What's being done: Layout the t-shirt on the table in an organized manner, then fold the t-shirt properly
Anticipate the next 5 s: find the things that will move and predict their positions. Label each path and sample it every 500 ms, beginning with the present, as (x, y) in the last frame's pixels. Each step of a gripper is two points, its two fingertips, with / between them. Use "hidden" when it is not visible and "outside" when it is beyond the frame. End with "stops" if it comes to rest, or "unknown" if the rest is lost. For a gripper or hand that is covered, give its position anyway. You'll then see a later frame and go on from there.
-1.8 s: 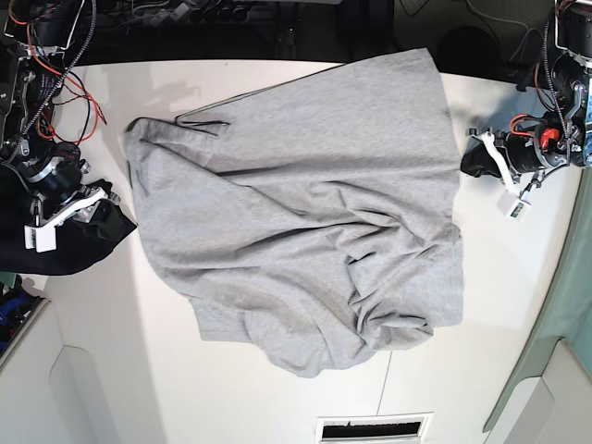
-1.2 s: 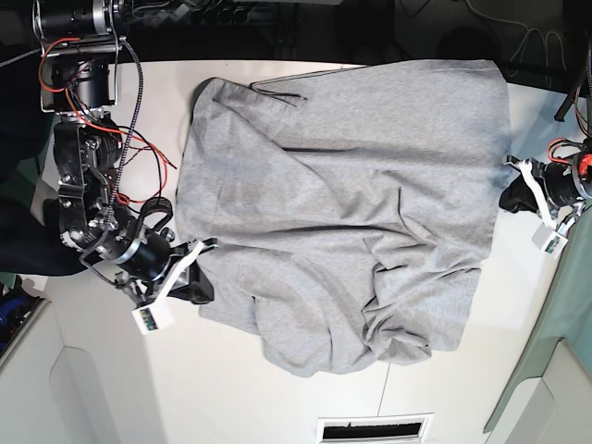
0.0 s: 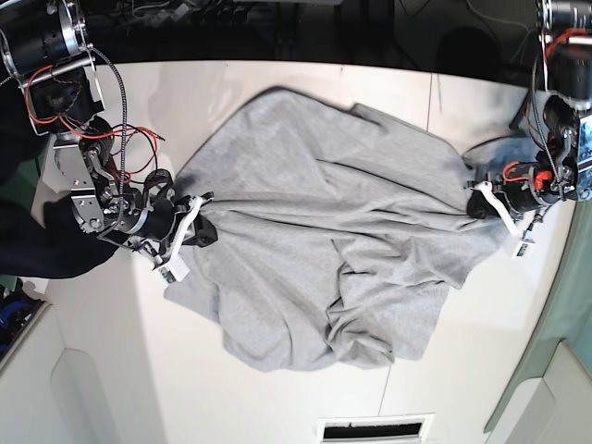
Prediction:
grey t-shirt: (338, 231) (356, 217) (359, 219) (361, 220) (361, 220) (361, 219) (361, 213) (363, 200) (369, 197) (363, 202) (352, 210)
robot's left gripper: (469, 198)/(468, 197) (481, 233)/(481, 233) (442, 168)/(428, 158) (424, 132)/(408, 121) (410, 137)/(394, 126) (402, 146)/(400, 145) (410, 94)/(409, 93) (417, 57)/(409, 49) (475, 124)/(465, 116) (478, 152)/(468, 150) (473, 194)/(463, 193)
robot's right gripper: (217, 237)/(217, 237) (228, 260)/(228, 260) (180, 283)/(165, 285) (181, 274)/(165, 276) (181, 274)/(164, 275) (181, 275)/(165, 276) (170, 281)/(154, 283) (159, 285)/(142, 286) (170, 286)/(147, 288) (189, 265)/(187, 265) (123, 272)/(122, 272)

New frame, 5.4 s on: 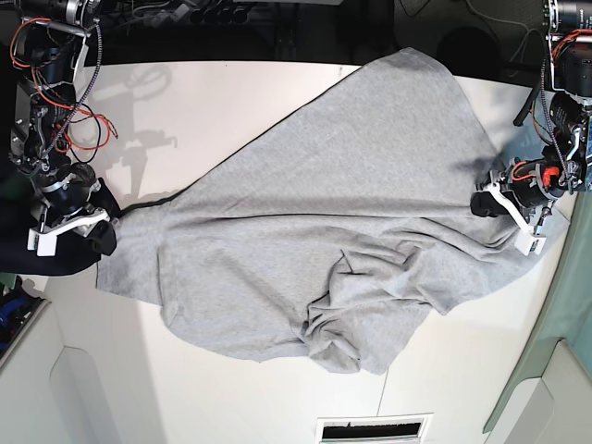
grey t-shirt: (338, 217) (342, 213) (347, 209) (352, 205) (350, 202) (348, 198) (347, 196) (347, 196) (347, 196) (349, 193) (352, 190)
robot's left gripper: (480, 205)/(469, 204) (457, 161)/(448, 158) (468, 153)/(458, 150) (491, 208)/(481, 207) (480, 226)/(470, 223) (482, 224)/(472, 221) (413, 299)/(402, 294) (327, 270)/(319, 265) (331, 317)/(322, 312) (316, 275)/(313, 274) (338, 293)/(335, 292)
robot's right gripper: (109, 262)/(101, 258) (207, 328)/(196, 327) (193, 269)/(193, 269) (227, 212)/(227, 213) (241, 221)/(239, 221) (220, 310)/(196, 312) (211, 238)/(211, 238) (219, 203)/(219, 203) (200, 251)/(199, 251) (207, 210)/(207, 210) (212, 179)/(212, 179)

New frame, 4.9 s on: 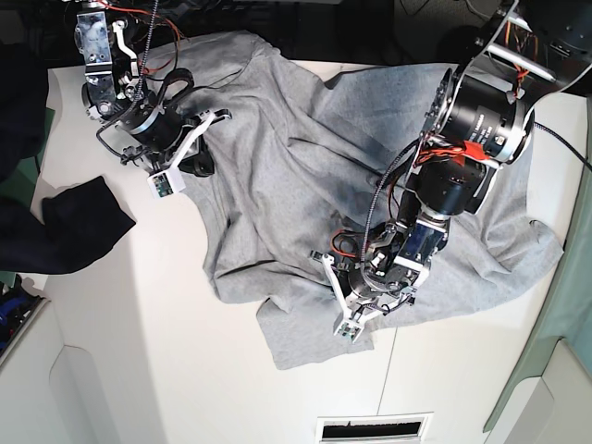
grey t-shirt: (352, 190) (352, 190) (344, 190) (337, 191) (333, 192) (331, 193) (320, 198) (310, 202) stops
robot's left gripper: (336, 290)/(333, 288) (320, 346)/(317, 344) (475, 267)/(472, 267) (502, 220)/(500, 219) (481, 271)/(479, 271) (509, 236)/(507, 235) (492, 232)/(490, 231) (500, 243)/(498, 243) (479, 199)/(478, 199) (462, 194)/(460, 193) (445, 136)/(443, 135)
robot's right gripper: (212, 178)/(212, 178) (214, 242)/(214, 242) (231, 252)/(230, 252) (162, 278)/(162, 278) (197, 304)/(197, 304) (241, 248)/(241, 248) (161, 251)/(161, 251) (165, 258)/(165, 258) (188, 192)/(188, 193) (188, 197)/(188, 197) (184, 161)/(183, 161)

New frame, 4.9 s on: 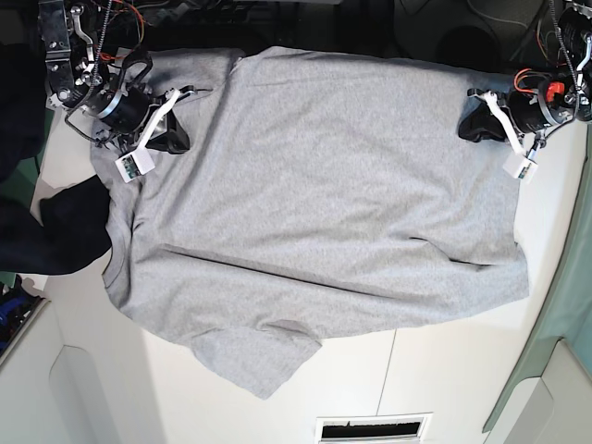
grey t-shirt: (310, 202) (306, 225) (305, 232) (305, 233) (305, 233) (305, 233) (305, 233) (305, 233) (305, 231) (305, 218) (307, 226)
robot's left gripper: (455, 137)/(453, 136) (454, 195)/(452, 195) (463, 218)/(459, 217) (515, 187)/(503, 185) (519, 149)/(501, 147) (554, 160)/(536, 161) (524, 142)/(505, 142) (510, 139)/(507, 138) (505, 130)/(504, 129) (540, 122)/(539, 122) (571, 128)/(570, 128)
robot's right gripper: (187, 158)/(187, 158) (171, 213)/(170, 213) (178, 249)/(178, 249) (98, 191)/(98, 191) (115, 147)/(100, 144) (128, 137)/(106, 134) (157, 135)/(134, 134) (179, 132)/(174, 132) (166, 140)/(166, 140) (142, 112)/(142, 112) (126, 84)/(126, 84)

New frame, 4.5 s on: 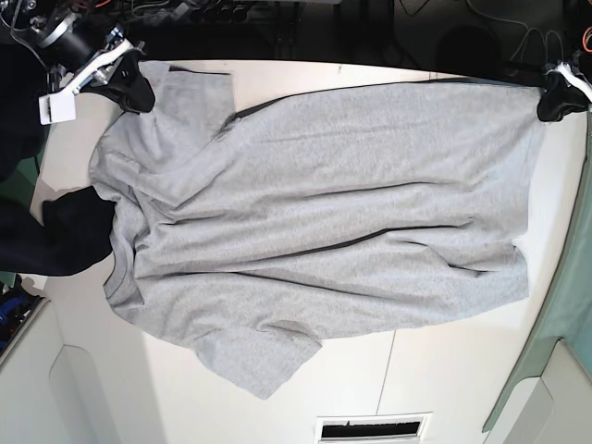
grey t-shirt: (305, 218) (307, 226) (308, 234) (310, 242) (310, 244) (310, 246) (310, 247) (310, 247) (311, 241) (316, 226) (316, 207)
robot's left gripper: (540, 122)/(539, 122) (571, 128)/(570, 128) (589, 160)/(587, 160) (552, 200)/(551, 200) (532, 194)/(531, 194) (556, 189)/(541, 192) (556, 177)/(537, 183) (537, 177)/(517, 182) (522, 177)/(520, 177) (548, 166)/(546, 166) (550, 140)/(548, 139)
robot's right gripper: (142, 112)/(142, 112) (126, 84)/(126, 84) (112, 155)/(111, 155) (102, 226)/(102, 226) (143, 227)/(122, 224) (103, 192)/(85, 185) (121, 176)/(99, 165) (117, 171)/(93, 162) (156, 182)/(142, 177) (145, 147)/(144, 147) (138, 112)/(136, 112)

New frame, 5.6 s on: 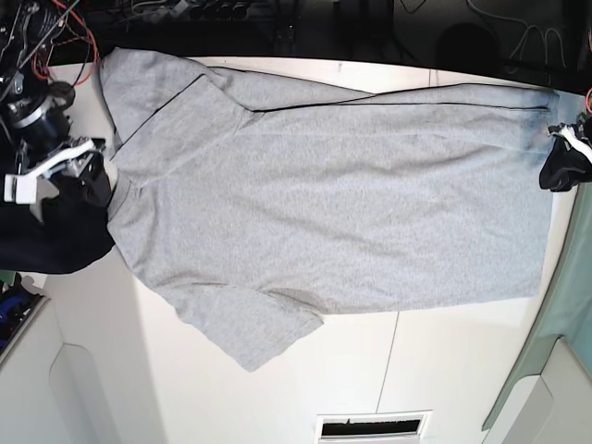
grey t-shirt: (316, 200) (316, 201) (318, 202) (319, 201) (320, 201) (319, 198) (316, 183) (312, 177) stops
robot's left gripper: (549, 197)/(537, 193) (553, 220)/(534, 216) (531, 260)/(513, 263) (546, 264)/(528, 270) (524, 259)/(518, 261) (515, 287)/(514, 287) (538, 238)/(537, 238) (557, 264)/(545, 268) (524, 244)/(510, 249) (515, 243)/(514, 244) (522, 248)/(521, 248)
robot's right gripper: (103, 211)/(81, 208) (117, 344)/(94, 337) (153, 277)/(130, 273) (172, 273)/(149, 270) (191, 277)/(169, 276) (179, 284)/(178, 284) (155, 250)/(154, 250) (151, 248)/(124, 250) (173, 304)/(147, 301) (200, 285)/(175, 283) (191, 291)/(190, 291)

